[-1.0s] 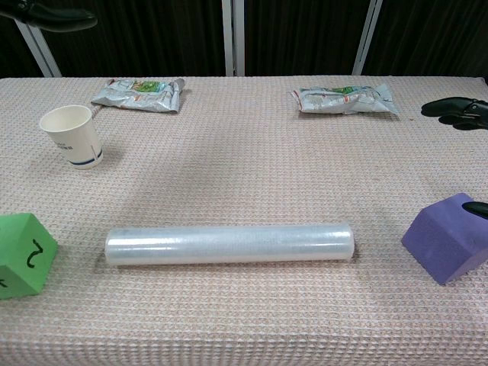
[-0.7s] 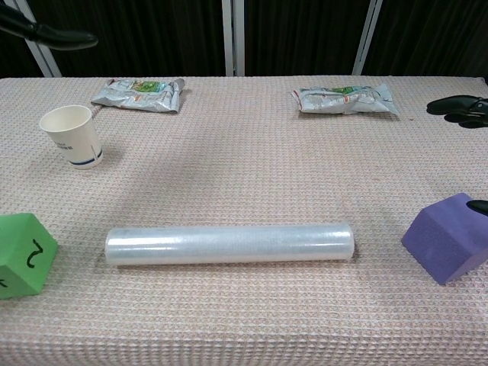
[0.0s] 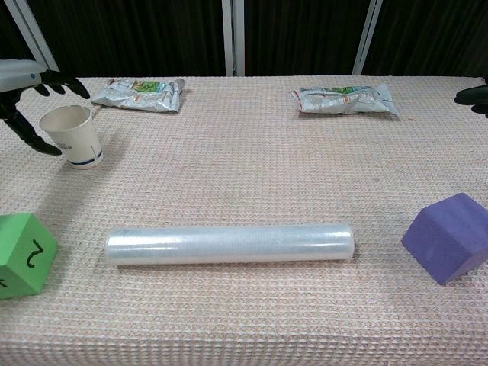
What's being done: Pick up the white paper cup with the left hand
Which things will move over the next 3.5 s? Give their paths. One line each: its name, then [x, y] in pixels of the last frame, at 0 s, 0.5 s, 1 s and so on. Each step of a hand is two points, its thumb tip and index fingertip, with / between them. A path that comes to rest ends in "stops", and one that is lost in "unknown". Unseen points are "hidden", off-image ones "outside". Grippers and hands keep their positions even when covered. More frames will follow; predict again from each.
white paper cup: [74, 137] [76, 136] [117, 115] [120, 137] [120, 141] [120, 141] [122, 134] [131, 119]
left robot hand: [60, 153]/[88, 97] [76, 154]/[95, 120] [121, 127]/[117, 80] [111, 155]/[124, 112] [98, 155]/[126, 106] [117, 170]/[148, 127] [133, 158]/[150, 122] [151, 130]/[149, 91]
right robot hand: [486, 197]/[454, 99] [486, 195]/[467, 98] [486, 194]/[475, 97] [486, 192]/[481, 96] outside outside outside outside

